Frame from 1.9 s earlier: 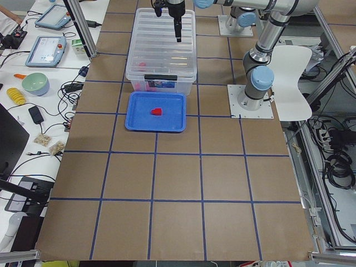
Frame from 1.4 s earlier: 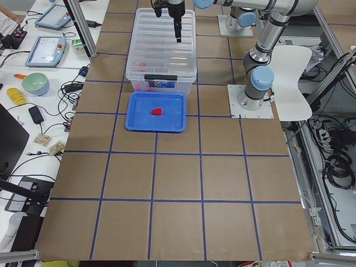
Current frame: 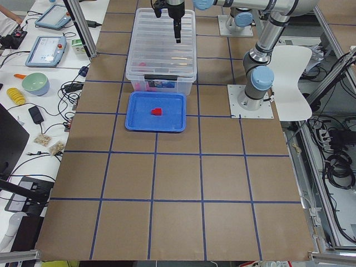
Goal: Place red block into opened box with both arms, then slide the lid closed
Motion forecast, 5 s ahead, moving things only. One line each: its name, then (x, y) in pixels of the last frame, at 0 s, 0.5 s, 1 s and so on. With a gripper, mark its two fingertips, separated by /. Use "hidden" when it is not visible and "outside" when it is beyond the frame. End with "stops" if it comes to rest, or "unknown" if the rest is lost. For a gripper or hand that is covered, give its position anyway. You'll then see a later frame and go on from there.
red block: (156, 112) (156, 112) (156, 112) (156, 112) (156, 112) (156, 112) (156, 112) (156, 112) (153, 108) (150, 104) (150, 90)
clear ribbed plastic box lid: (162, 43) (163, 40) (163, 38) (163, 36) (163, 30) (164, 25) (164, 23) stops
robot's left gripper: (179, 43)/(179, 32) (175, 52)/(175, 40) (170, 74)/(172, 60) (161, 96)/(164, 82) (157, 106)/(160, 93) (153, 116)/(155, 103) (154, 118)/(154, 105) (157, 118)/(157, 106) (160, 117)/(160, 107) (157, 112)/(157, 107) (150, 94)/(150, 89)
robot's right gripper: (164, 9)/(165, 2) (163, 15)/(164, 8) (163, 12)/(163, 5) (163, 8)/(163, 1) (164, 4)/outside (164, 1)/outside outside outside outside outside outside

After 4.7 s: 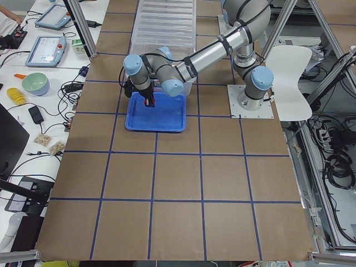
red block: (149, 102) (151, 80) (154, 58) (157, 58) (160, 64) (163, 70) hidden hidden hidden hidden hidden
robot's left gripper: (153, 106)/(153, 101) (148, 79)/(148, 74) (156, 58)/(156, 53) (163, 63)/(163, 59) (166, 72)/(166, 68) (168, 77)/(168, 73) (168, 80)/(168, 76) (168, 82)/(168, 78) (167, 84)/(167, 75) (162, 77)/(163, 66) (159, 56)/(160, 45)

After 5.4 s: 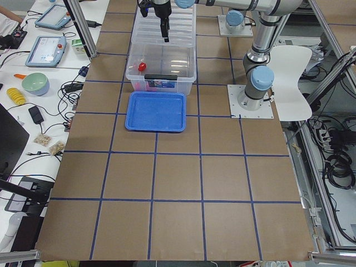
clear ribbed plastic box lid: (165, 20) (165, 20) (165, 20) (164, 22) (164, 23) (164, 28) (163, 34) (163, 41) stops
robot's left gripper: (167, 43)/(168, 31) (174, 43)/(174, 32) (176, 44)/(177, 33) stops
robot's right gripper: outside outside outside outside outside outside (167, 5)/outside (166, 9)/(167, 3) (164, 7)/(165, 1) outside outside

